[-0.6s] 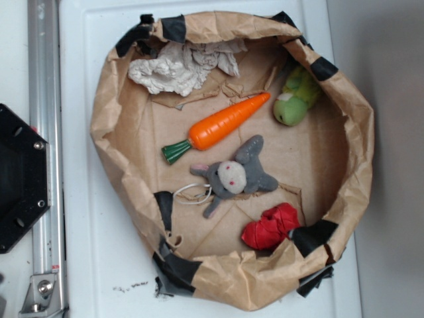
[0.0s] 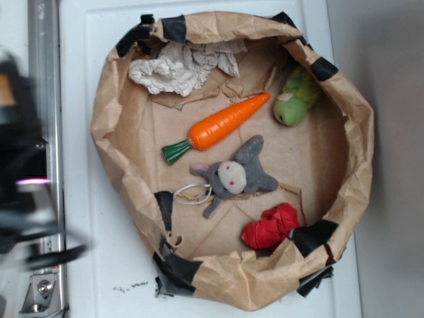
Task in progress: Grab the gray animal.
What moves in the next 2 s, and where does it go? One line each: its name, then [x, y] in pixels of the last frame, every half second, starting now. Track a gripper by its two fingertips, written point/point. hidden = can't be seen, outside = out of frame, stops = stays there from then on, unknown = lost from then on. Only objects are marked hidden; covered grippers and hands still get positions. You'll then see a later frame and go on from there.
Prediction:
red crumpled paper: [270, 227] [270, 227] [277, 233] [289, 242] [286, 235]
black robot gripper: outside [178, 140]/[209, 119] [211, 167]/[240, 142] [234, 194]/[248, 155] [229, 189]/[242, 154]

